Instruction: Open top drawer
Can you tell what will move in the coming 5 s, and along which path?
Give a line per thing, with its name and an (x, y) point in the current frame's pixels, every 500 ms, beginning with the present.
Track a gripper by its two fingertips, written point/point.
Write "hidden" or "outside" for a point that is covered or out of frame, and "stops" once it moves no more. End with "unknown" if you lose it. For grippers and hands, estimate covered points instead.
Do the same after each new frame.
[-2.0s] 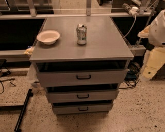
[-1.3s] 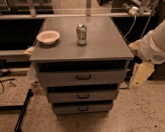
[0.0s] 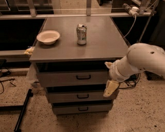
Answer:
robot gripper with yellow fingers: (105, 63)/(105, 96) (103, 63)/(103, 94) (102, 63)/(102, 92) (102, 64)/(102, 91) (102, 64)/(102, 91) (101, 65)/(102, 92) (102, 67)/(102, 93) (103, 67)/(103, 94) (104, 70)/(106, 97) (106, 74)/(109, 102) (108, 81)/(111, 109)

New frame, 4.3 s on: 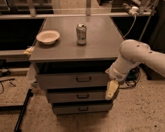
robot gripper with yellow fingers: (105, 72)/(108, 99) (107, 79)/(110, 107) (109, 79)/(112, 111) (107, 70)/(108, 105) (106, 67)/(107, 102) (106, 66)/(107, 101) (105, 65)/(106, 98) (104, 64)/(106, 95) (104, 64)/(106, 93) (104, 66)/(107, 94) (105, 68)/(107, 94)

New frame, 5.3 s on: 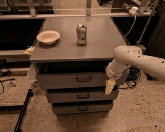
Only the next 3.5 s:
grey drawer with black handle: (82, 76) (82, 76) (82, 77) (82, 78) (82, 79) (83, 81) (83, 83) (83, 84)
robot gripper with yellow fingers: (104, 68)/(107, 95) (105, 68)/(108, 96) (106, 70)/(109, 97) (107, 72)/(111, 99) (109, 74)/(113, 102) (109, 78)/(117, 106) (110, 80)/(118, 108) (110, 82)/(118, 109)

